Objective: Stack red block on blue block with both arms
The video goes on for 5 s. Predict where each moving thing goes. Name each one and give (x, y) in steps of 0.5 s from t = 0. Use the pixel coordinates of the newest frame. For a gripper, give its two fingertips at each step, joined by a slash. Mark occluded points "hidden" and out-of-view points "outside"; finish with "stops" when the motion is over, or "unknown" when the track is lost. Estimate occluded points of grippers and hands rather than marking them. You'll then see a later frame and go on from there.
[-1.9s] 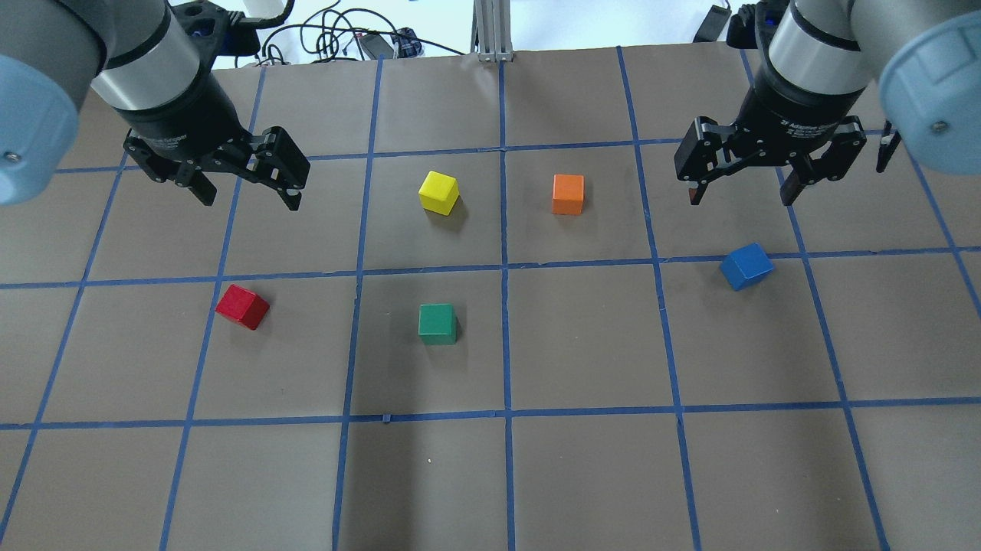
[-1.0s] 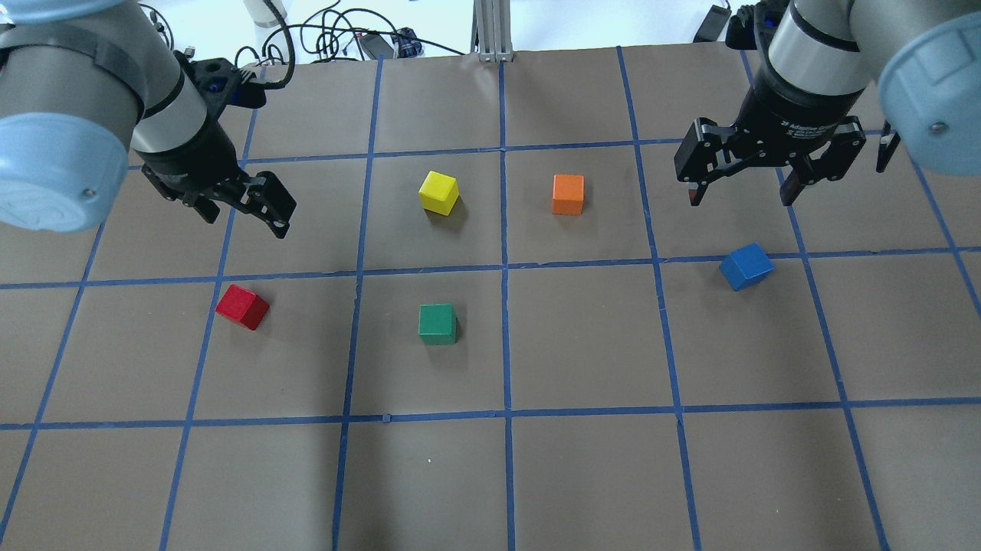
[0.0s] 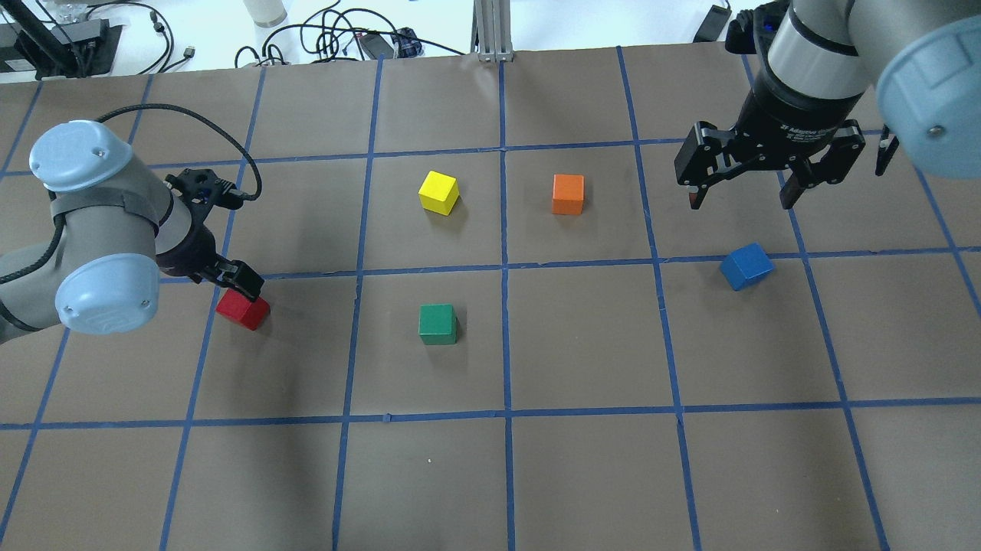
red block: (242, 308) (242, 308) (242, 308) (241, 303) (270, 289) (360, 276) (411, 277) (449, 267) (481, 259) (491, 258) (498, 254)
robot's left gripper: (200, 275)/(251, 292) (206, 282)/(255, 297) (216, 293)/(264, 308) (226, 293)/(260, 303) (249, 278)/(280, 285) (342, 261)/(375, 263) (403, 269)/(437, 268) (432, 255)/(465, 252) (460, 250)/(492, 247) (469, 245)/(503, 242) (415, 217)/(471, 214)

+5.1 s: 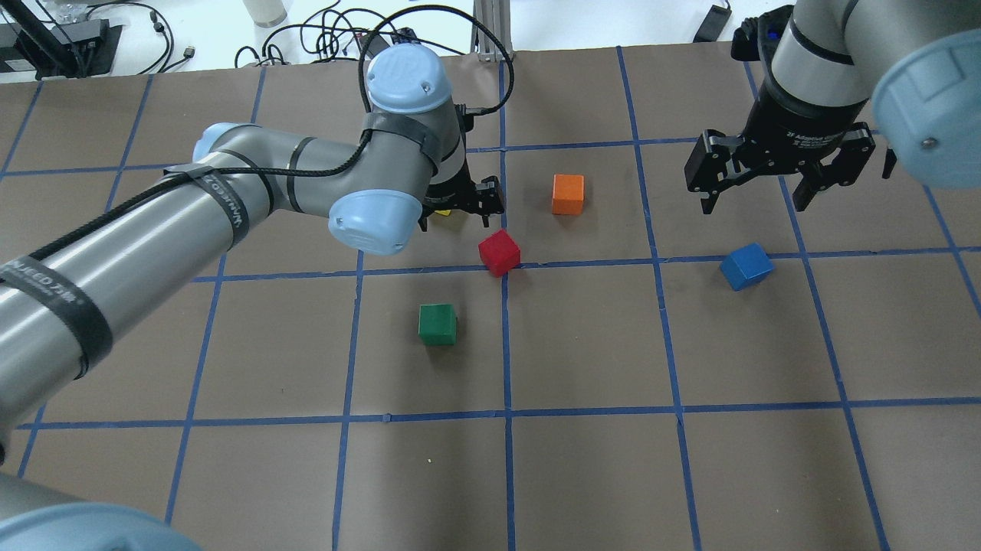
red block: (500, 253) (500, 253) (500, 253) (500, 253) (500, 253) (500, 253) (500, 253) (500, 253) (500, 255) (511, 241) (634, 201)
robot's left gripper: (396, 209)/(454, 207) (281, 180)/(345, 185) (196, 171)/(270, 178) (182, 171)/(258, 177) (182, 169)/(259, 176) (180, 166)/(258, 174) (184, 172)/(262, 179) (187, 175)/(265, 179) (206, 177)/(286, 181) stops
robot's right gripper: (708, 207)/(792, 205) (703, 206)/(786, 205) (685, 200)/(761, 198) (627, 181)/(695, 176) (552, 208)/(609, 187) (512, 230)/(562, 206) (491, 245)/(538, 220) (477, 257)/(523, 234) (483, 264)/(517, 247) (495, 250)/(523, 237) (607, 203)/(641, 196)

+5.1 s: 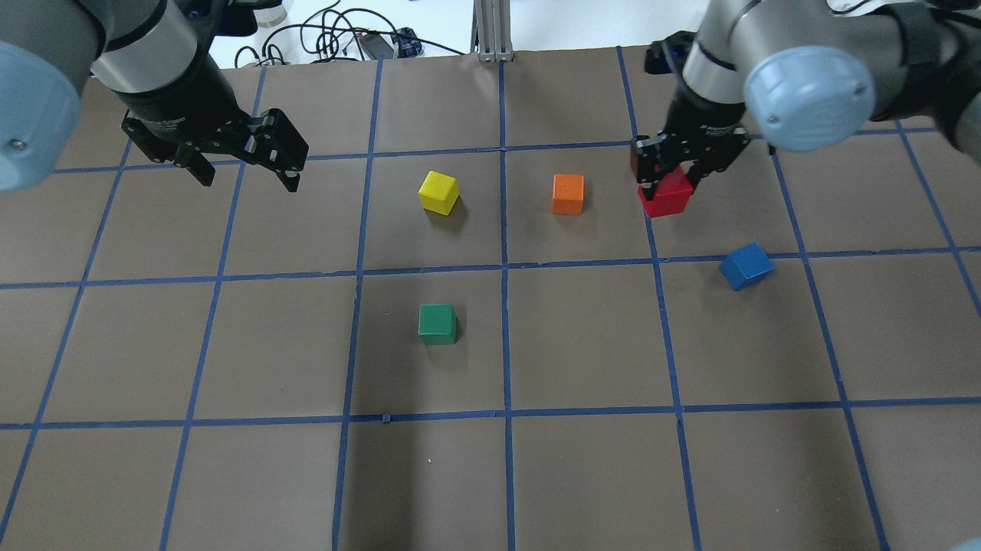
red block: (665, 191) (700, 205) (734, 218) (768, 232) (765, 245) (762, 254) stops
robot's right gripper: (646, 195)/(682, 190) (744, 203)/(782, 196) (768, 224)/(801, 214) (758, 236)/(790, 225) (751, 258)/(781, 248) (750, 260)/(780, 249) (751, 260)/(782, 250) (745, 258)/(791, 244) (760, 226)/(817, 212) (775, 159)/(847, 152) (708, 158)/(786, 154)

